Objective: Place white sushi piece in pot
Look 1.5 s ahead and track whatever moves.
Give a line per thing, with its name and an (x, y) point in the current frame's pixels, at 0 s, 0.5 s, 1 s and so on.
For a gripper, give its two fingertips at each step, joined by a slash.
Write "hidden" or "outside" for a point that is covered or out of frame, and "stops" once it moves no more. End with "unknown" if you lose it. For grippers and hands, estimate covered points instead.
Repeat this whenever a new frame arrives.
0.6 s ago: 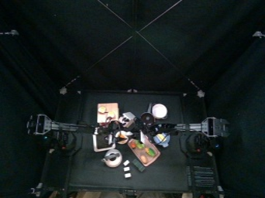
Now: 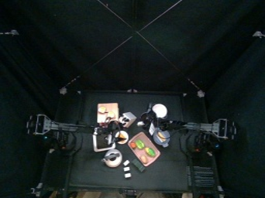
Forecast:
white sushi piece: (140, 124) (155, 111) stops
right gripper: (139, 126)/(140, 121) (153, 113)/(156, 109) (154, 112)/(157, 107) (154, 112)/(157, 106)

